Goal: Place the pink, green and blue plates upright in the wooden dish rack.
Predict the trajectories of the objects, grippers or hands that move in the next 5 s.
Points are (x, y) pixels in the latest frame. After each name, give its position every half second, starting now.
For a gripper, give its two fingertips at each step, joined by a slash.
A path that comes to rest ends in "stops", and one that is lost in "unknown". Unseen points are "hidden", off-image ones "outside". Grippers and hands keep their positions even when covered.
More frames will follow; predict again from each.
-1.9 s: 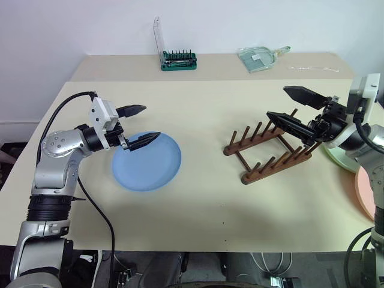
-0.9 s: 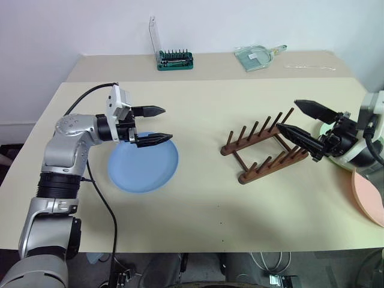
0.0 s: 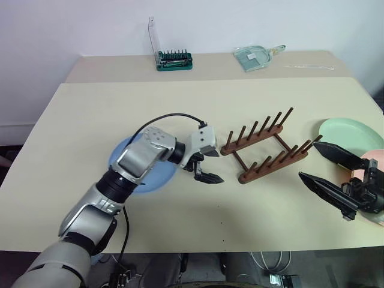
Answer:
wooden dish rack: (268, 150) (268, 150) (269, 150) (274, 153) (272, 149) (269, 155) (268, 160) stops
left gripper: (220, 156)/(224, 181) (236, 162)/(240, 189) (241, 163)/(245, 184) (246, 164)/(248, 181) (240, 162)/(243, 175) (233, 165)/(236, 177) (224, 163)/(225, 182) (213, 143)/(216, 165) (225, 180)/(226, 187) (236, 189)/(237, 192) (244, 187)/(246, 190)
right gripper: (312, 143)/(299, 173) (316, 145)/(298, 174) (318, 143)/(298, 171) (319, 141)/(297, 169) (320, 138)/(298, 166) (321, 138)/(298, 166) (318, 138)/(296, 166) (307, 137)/(287, 167) (294, 173)/(289, 181) (283, 188)/(282, 191) (286, 190)/(284, 192)

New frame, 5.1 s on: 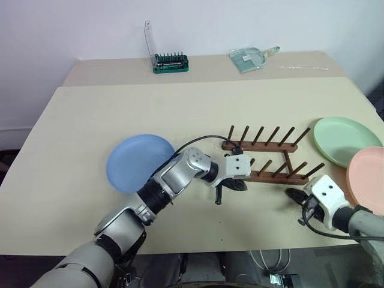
wooden dish rack: (268, 160) (266, 143) (265, 134) (263, 132) stops
pink plate: (379, 182) (379, 182) (379, 182) (376, 182) (374, 181) (373, 181) (373, 181) (375, 136) (377, 81) (347, 43) (319, 77)
green plate: (351, 144) (351, 144) (351, 144) (347, 143) (344, 141) stops
left gripper: (246, 187)/(247, 190) (241, 161)/(242, 164) (240, 152)/(241, 154) (232, 144)/(234, 154) (225, 137)/(228, 154) (217, 104)/(221, 132) (206, 83)/(209, 113) (203, 85)/(206, 115) (201, 85)/(204, 114) (196, 82)/(200, 111) (188, 83)/(194, 113)
right gripper: (287, 190)/(285, 192) (288, 170)/(286, 172) (289, 158)/(287, 161) (290, 152)/(285, 157) (291, 147)/(282, 154) (324, 158)/(306, 170) (359, 187)/(337, 200) (365, 140)/(349, 149) (374, 83)/(366, 87) (371, 33)/(367, 35) (338, 70)/(335, 71)

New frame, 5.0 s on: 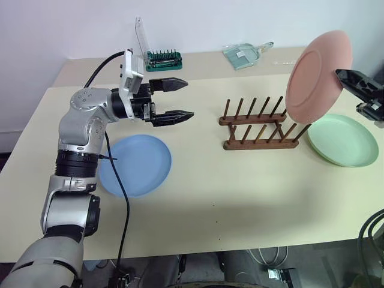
pink plate: (319, 77) (313, 99) (311, 103) (308, 107) (306, 110) (306, 110) (306, 110) (304, 109) (302, 108) stops
green plate: (343, 141) (343, 141) (343, 141) (343, 141) (343, 141) (343, 141) (346, 141) (341, 113) (322, 74) (303, 50) (295, 67)
left gripper: (188, 83)/(194, 113) (188, 85)/(194, 115) (191, 84)/(197, 113) (193, 83)/(199, 112) (196, 81)/(201, 112) (194, 82)/(200, 113) (193, 82)/(200, 113) (193, 80)/(200, 111) (193, 78)/(200, 109) (193, 77)/(200, 109) (193, 86)/(199, 118)
right gripper: (338, 70)/(335, 71) (330, 92)/(327, 93) (343, 102)/(332, 105) (361, 114)/(339, 120) (361, 139)/(333, 153) (335, 147)/(312, 157) (328, 149)/(321, 153) (334, 112)/(331, 114) (333, 64)/(330, 66) (329, 34)/(325, 35) (318, 52)/(314, 53)

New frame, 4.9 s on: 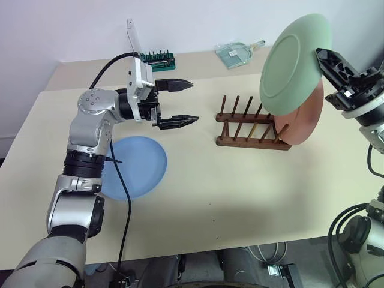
pink plate: (299, 107) (299, 107) (309, 107) (314, 109) stops
green plate: (296, 65) (290, 78) (281, 93) (270, 103) stops
blue plate: (131, 167) (131, 167) (131, 167) (131, 167) (131, 167) (131, 167) (131, 167) (137, 163) (142, 159) (155, 67) (176, 22)
left gripper: (194, 85)/(199, 118) (190, 89)/(196, 121) (190, 89)/(195, 121) (189, 90)/(195, 121) (168, 103)/(173, 127) (132, 125)/(136, 137) (101, 148)/(105, 151) (109, 147)/(112, 149) (116, 146)/(119, 147) (124, 76)/(127, 78) (140, 40)/(143, 42)
right gripper: (320, 49)/(316, 50) (310, 63)/(307, 64) (297, 79)/(294, 80) (294, 74)/(289, 73) (289, 75)/(287, 80) (270, 95)/(270, 115) (255, 110)/(257, 142) (256, 110)/(255, 142) (256, 110)/(253, 142) (218, 105)/(221, 86) (197, 95)/(200, 57)

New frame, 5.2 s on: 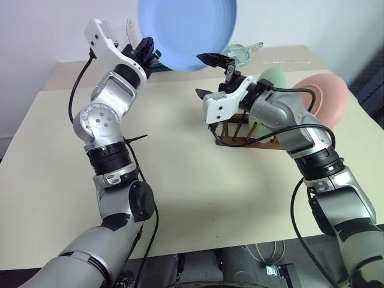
blue plate: (187, 22) (203, 25) (214, 25) (235, 8) (282, 0) (253, 31) (254, 57) (250, 74) (246, 82) (243, 93) (237, 103)
left gripper: (149, 38)/(152, 41) (163, 40)/(166, 43) (172, 40)/(175, 43) (155, 23)/(157, 32) (141, 38)/(165, 46) (163, 61)/(175, 85) (163, 65)/(174, 93) (161, 64)/(173, 93) (162, 62)/(174, 90) (159, 60)/(173, 87) (159, 59)/(173, 87)
right gripper: (196, 90)/(197, 56) (196, 83)/(195, 62) (200, 76)/(198, 70) (215, 58)/(213, 51) (282, 0)/(277, 0) (279, 0)/(275, 0) (265, 27)/(262, 24) (258, 45)/(255, 42) (254, 52)/(251, 50) (251, 65)/(247, 60) (251, 70)/(241, 50)

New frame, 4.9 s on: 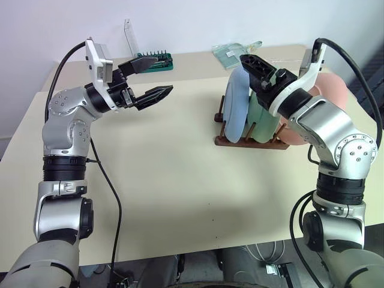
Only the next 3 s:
pink plate: (314, 109) (314, 109) (314, 109) (314, 109) (312, 109) (301, 108) (303, 109)
left gripper: (159, 59)/(173, 86) (160, 60)/(174, 88) (166, 65)/(178, 94) (174, 71)/(184, 101) (173, 72)/(182, 102) (171, 83)/(179, 112) (165, 116)/(170, 140)
right gripper: (250, 75)/(240, 56) (275, 44)/(266, 22) (324, 41)/(318, 30) (365, 99)/(360, 103) (347, 90)/(343, 93) (350, 75)/(345, 73) (332, 46)/(327, 22)

